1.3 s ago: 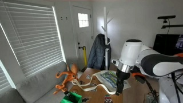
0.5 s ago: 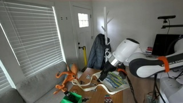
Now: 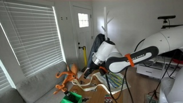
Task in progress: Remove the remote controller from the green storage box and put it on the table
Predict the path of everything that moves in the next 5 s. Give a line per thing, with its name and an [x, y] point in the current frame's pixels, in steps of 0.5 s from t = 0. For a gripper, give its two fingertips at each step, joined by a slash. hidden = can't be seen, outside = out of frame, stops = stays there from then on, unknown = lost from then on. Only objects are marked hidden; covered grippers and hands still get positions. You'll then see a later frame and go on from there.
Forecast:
gripper: [90, 73]/[85, 78] [89, 73]/[83, 77] [86, 75]/[80, 79] [76, 85]/[69, 90] [69, 89]/[61, 95] [70, 87]/[62, 93] [68, 87]/[60, 94] [70, 85]/[62, 91] [72, 86]/[64, 92] [72, 89]/[65, 96] [70, 90]/[63, 97]

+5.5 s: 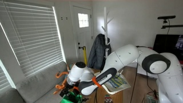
black remote controller: [71, 98] [71, 98] [71, 98] [71, 98] [71, 94] [71, 86] [82, 77] [95, 82] [103, 87] [107, 90] [108, 93]
gripper: [69, 89]/[62, 96] [68, 90]/[62, 97] [67, 91]/[63, 96] [66, 92]/[63, 95] [66, 88]/[63, 91] [65, 81]/[61, 84] [78, 69]/[75, 72] [92, 75]/[88, 77] [103, 82]/[99, 83] [104, 83]/[100, 84] [105, 86]/[102, 88]

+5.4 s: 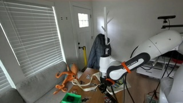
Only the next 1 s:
black remote controller: [109, 96] [110, 97] [111, 99]
gripper: [105, 90]/[102, 92] [106, 93]/[103, 96] [108, 92]/[103, 97]

